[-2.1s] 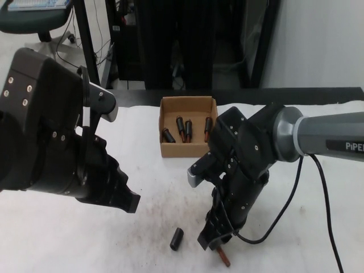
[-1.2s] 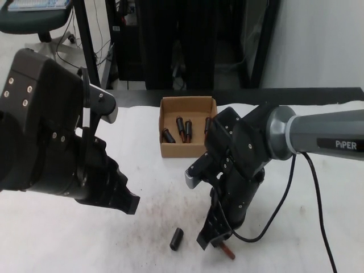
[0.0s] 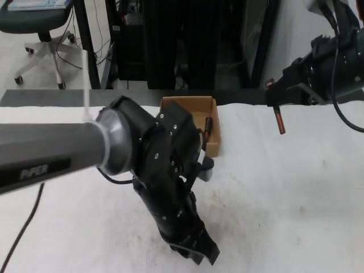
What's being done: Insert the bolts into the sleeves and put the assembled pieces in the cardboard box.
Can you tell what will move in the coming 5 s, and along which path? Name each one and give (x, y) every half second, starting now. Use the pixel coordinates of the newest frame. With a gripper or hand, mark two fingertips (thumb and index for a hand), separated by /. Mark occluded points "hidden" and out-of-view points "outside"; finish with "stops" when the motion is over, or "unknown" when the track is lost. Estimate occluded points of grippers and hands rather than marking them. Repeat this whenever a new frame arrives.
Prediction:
copper-colored bolt: (276, 106) (275, 106) (275, 106) (275, 106) (275, 106) (276, 107) (272, 91) (234, 26) (184, 6) (167, 9) (159, 17)
black cylindrical sleeve: (177, 239) (177, 239) (177, 239) (177, 239) (177, 239) (176, 238) hidden (172, 59) (167, 82) (162, 77) (158, 63)
left gripper: (183, 254)/(198, 262) (175, 246)/(189, 247) (172, 257)/(189, 256) (172, 253)/(188, 254) (171, 250)/(187, 252) (176, 230)/(187, 234) (190, 156)/(202, 161) (166, 54)/(178, 64) (160, 79)/(174, 90) (155, 74)/(170, 85) (151, 61)/(167, 72)
right gripper: (269, 101)/(270, 88) (268, 101)/(269, 88) (268, 101)/(269, 88) (268, 101)/(269, 88) (268, 101)/(269, 88) (268, 102)/(270, 89) (265, 85)/(267, 73) (240, 23)/(242, 11) outside outside outside

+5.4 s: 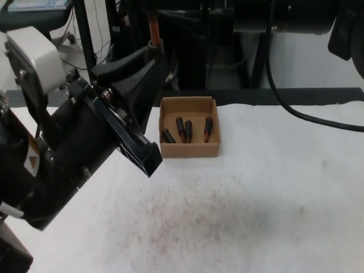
copper-colored bolt: (153, 24) (156, 23) (160, 22) (159, 29) (160, 46) (167, 59) (175, 71) (183, 82) (190, 113) (188, 109) (201, 134)
black cylindrical sleeve: (155, 53) (158, 46) (160, 38) (160, 40) (160, 47) (167, 56) (176, 65) (184, 75) (191, 107) (188, 103) (201, 131)
bolt with black sleeve: (181, 129) (181, 129) (181, 129) (181, 129) (181, 129) (181, 129) (181, 129) (181, 129) (181, 129) (181, 129) (173, 130)
left gripper: (148, 50)/(164, 61) (150, 43)/(166, 54) (153, 36)/(168, 46) (152, 36)/(169, 48) (153, 46)/(169, 57) (160, 55)/(175, 64) (170, 64)/(183, 71) (179, 73)/(190, 77) (185, 110)/(196, 109) (183, 105)/(193, 104) (179, 106)/(193, 106)
right gripper: (148, 11)/(149, 2) (152, 14)/(152, 4) (156, 18)/(156, 6) (153, 28)/(145, 7) (158, 32)/(145, 6) (179, 51)/(169, 27) (203, 74)/(199, 54) (227, 96)/(229, 81) (246, 101)/(245, 84) (250, 100)/(249, 84) (251, 100)/(250, 84)

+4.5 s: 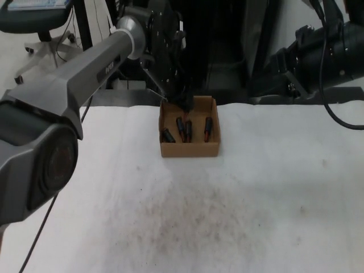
copper-colored bolt: (188, 109) (201, 134) stops
black cylindrical sleeve: (188, 103) (201, 131) stops
bolt with black sleeve: (181, 129) (173, 130) stops
left gripper: (183, 105)/(193, 104) (179, 106)/(193, 106) (159, 139)/(177, 128) (117, 197)/(138, 188) (66, 235)/(78, 240) (59, 237)/(65, 242) (55, 248)/(62, 252) (56, 252)/(62, 255) (57, 256)/(63, 259) (59, 249)/(66, 251) (60, 253)/(66, 255)
right gripper: (250, 100)/(249, 84) (251, 100)/(250, 84) (285, 155)/(287, 136) (320, 190)/(323, 173) (347, 206)/(346, 194) (352, 237)/(350, 213) (355, 256)/(351, 224) outside outside (320, 251)/(323, 242) (320, 251)/(323, 242)
human hand: outside (121, 7)/(116, 21) outside outside (127, 9)/(122, 16) outside outside outside outside outside outside

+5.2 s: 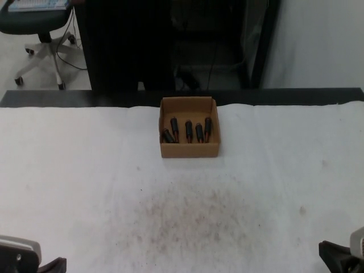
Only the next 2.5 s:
left gripper: (59, 258)/(66, 260) (59, 258)/(66, 260) (53, 235)/(60, 238) (46, 221)/(53, 224) (47, 237)/(54, 239) (48, 253)/(55, 255)
right gripper: (320, 251)/(323, 242) (320, 251)/(323, 242) (320, 251)/(323, 242) (320, 251)/(323, 242) (319, 258)/(323, 249) (319, 265)/(323, 257)
human hand: outside (53, 2)/(47, 3) outside outside outside (28, 20)/(20, 25)

